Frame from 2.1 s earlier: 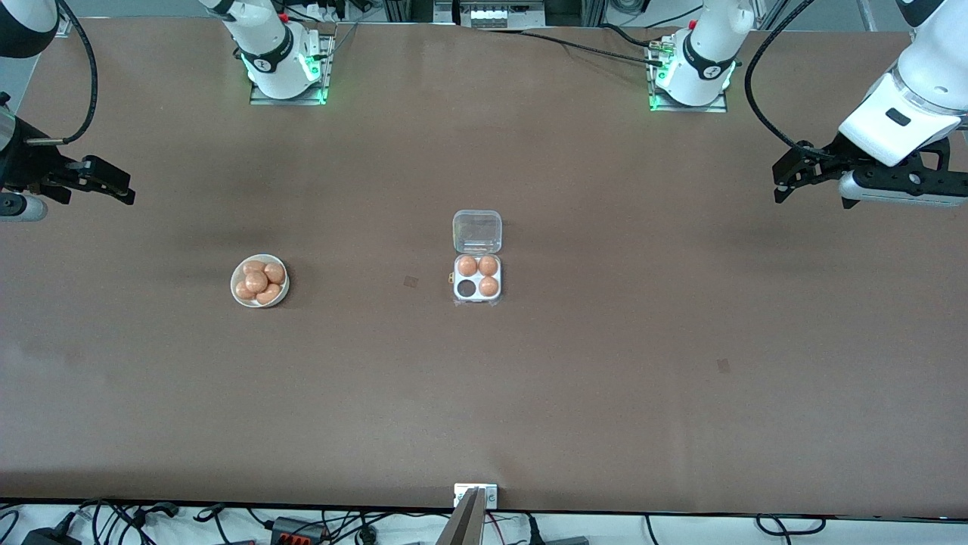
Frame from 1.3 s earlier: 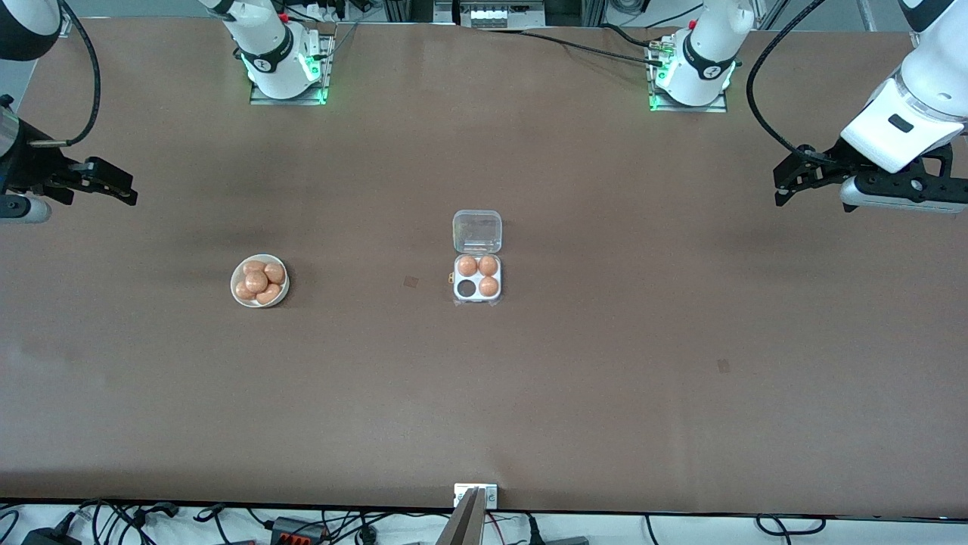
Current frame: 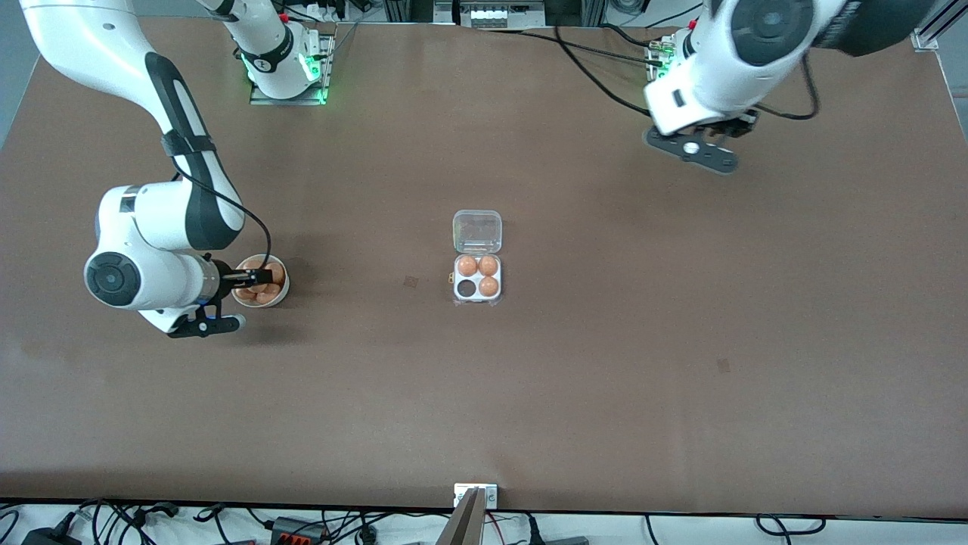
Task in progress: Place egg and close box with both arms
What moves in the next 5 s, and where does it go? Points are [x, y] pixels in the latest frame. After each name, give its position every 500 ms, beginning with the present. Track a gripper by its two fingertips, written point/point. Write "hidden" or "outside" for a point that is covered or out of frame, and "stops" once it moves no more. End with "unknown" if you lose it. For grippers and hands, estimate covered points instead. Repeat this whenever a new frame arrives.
brown egg: [257, 282] [257, 282] [257, 282] [257, 282] [257, 282] [257, 282] [257, 282] [257, 282] [258, 283] [320, 295] [401, 289]
robot's left gripper: [669, 115]/[711, 130] [554, 122]/[556, 123] [489, 152]/[490, 152] [478, 174]/[478, 174] [476, 172]/[476, 172] [484, 167]/[485, 167] [526, 157]/[526, 157] [588, 191]/[589, 192] stops
robot's right gripper: [223, 283]/[265, 279] [235, 289]/[275, 284] [242, 282]/[275, 278] [244, 280]/[274, 276] [242, 280]/[273, 276] [239, 280]/[269, 276] [245, 279]/[264, 276] [244, 280]/[264, 277] [238, 288]/[259, 285] [302, 295]/[322, 288] [383, 293]/[402, 283]

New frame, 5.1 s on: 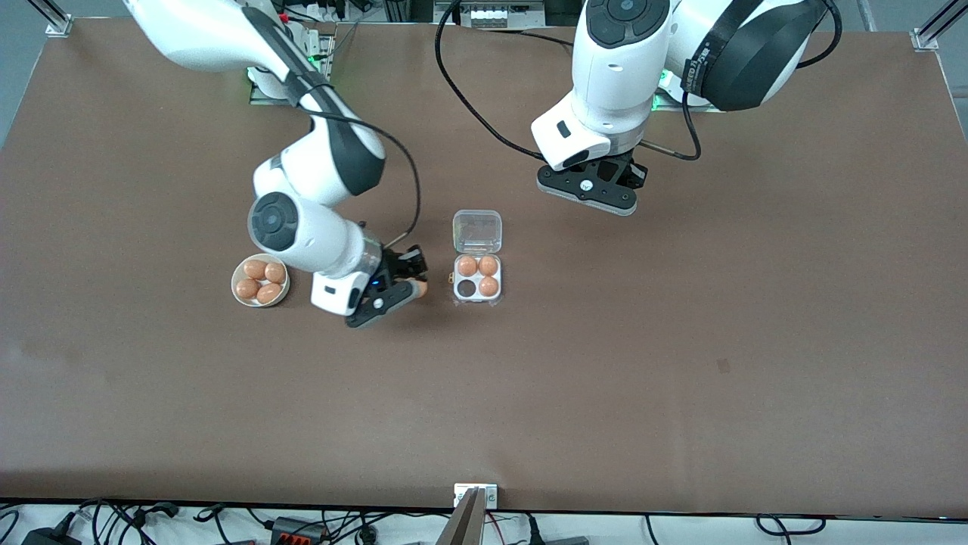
brown egg: [419, 286] [456, 285] [466, 285] stops
clear plastic egg box with hinged lid: [478, 257] [478, 257] [478, 257] [478, 257] [478, 257] [478, 257] [478, 257] [478, 259] [477, 266] [477, 274] [476, 277]
robot's left gripper: [594, 193]/[595, 193] [595, 192]/[597, 192] [596, 192]/[597, 192] [596, 192]/[597, 192] [596, 192]/[597, 192] [583, 180]/[583, 180] [508, 153]/[509, 153] [487, 163]/[487, 163] [477, 189]/[477, 189] [474, 233]/[474, 233] [476, 261]/[477, 261]
robot's right gripper: [402, 289]/[420, 278] [452, 286]/[469, 276] [460, 284]/[477, 273] [459, 283]/[476, 273] [436, 295]/[471, 274] [307, 306]/[351, 292] [199, 291]/[249, 287] [125, 275]/[179, 276] [59, 255]/[112, 260] [56, 231]/[111, 235] [69, 200]/[125, 204]

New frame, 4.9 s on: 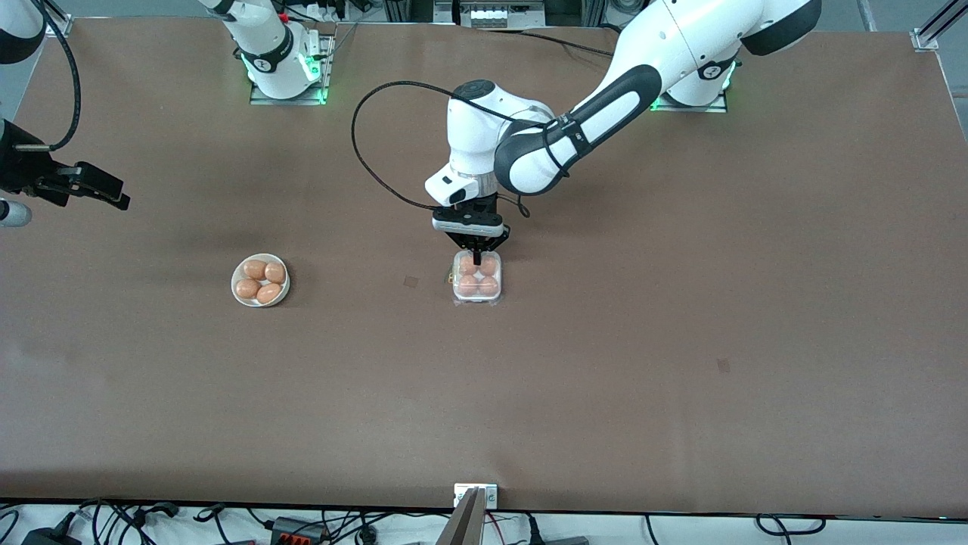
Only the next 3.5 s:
robot's left gripper: [477, 262]/[477, 262] [485, 242]/[486, 242] [543, 231]/[543, 231] [641, 251]/[649, 255] [696, 220]/[737, 227] [757, 207]/[816, 206] [788, 201]/[848, 201] [786, 192]/[846, 194]

